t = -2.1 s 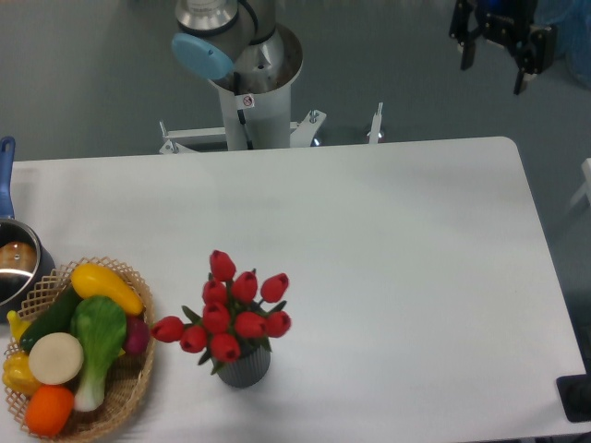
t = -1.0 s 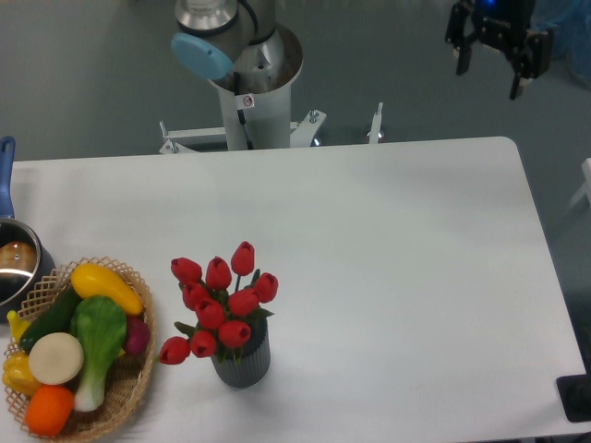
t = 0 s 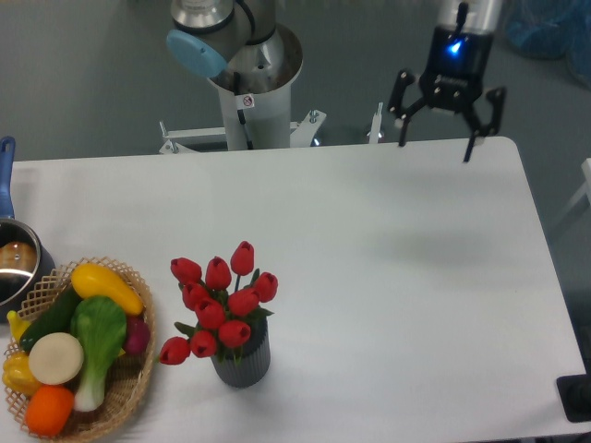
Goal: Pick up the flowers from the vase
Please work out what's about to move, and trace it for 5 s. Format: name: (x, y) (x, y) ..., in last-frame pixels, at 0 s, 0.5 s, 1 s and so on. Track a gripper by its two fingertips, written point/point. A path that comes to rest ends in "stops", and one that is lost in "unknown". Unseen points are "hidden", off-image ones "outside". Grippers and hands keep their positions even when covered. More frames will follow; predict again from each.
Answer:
gripper: (464, 159)/(404, 145) (404, 211)/(349, 188) (344, 259)/(294, 225) (308, 294)/(267, 254) (288, 311)/(249, 268) (279, 326)/(242, 280) (270, 340)/(234, 293) (252, 346)/(219, 297) (245, 345)/(213, 296) (235, 345)/(206, 298) (225, 338)/(209, 313)

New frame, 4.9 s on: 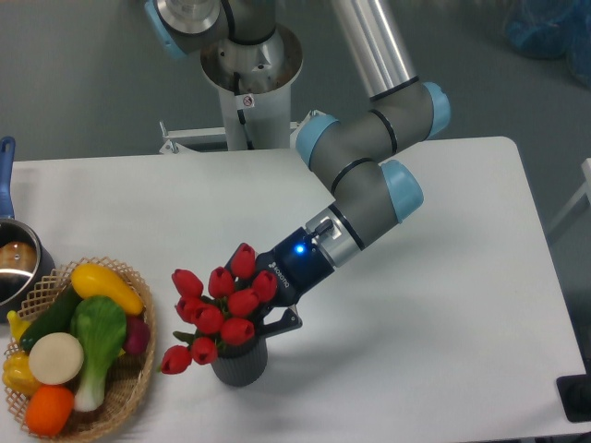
red tulip bouquet: (220, 311) (220, 308) (220, 298) (217, 281) (216, 267) (216, 242) (204, 211) (218, 188) (280, 206) (358, 224) (396, 228)
gripper: (225, 339)/(207, 310) (225, 335)/(213, 316) (228, 325)/(215, 306) (220, 306)/(205, 286) (222, 300)/(207, 280) (227, 281)/(210, 260) (205, 253)/(187, 231) (207, 234)/(187, 212) (298, 251)/(272, 234) (381, 255)/(354, 244) (427, 242)/(401, 234)

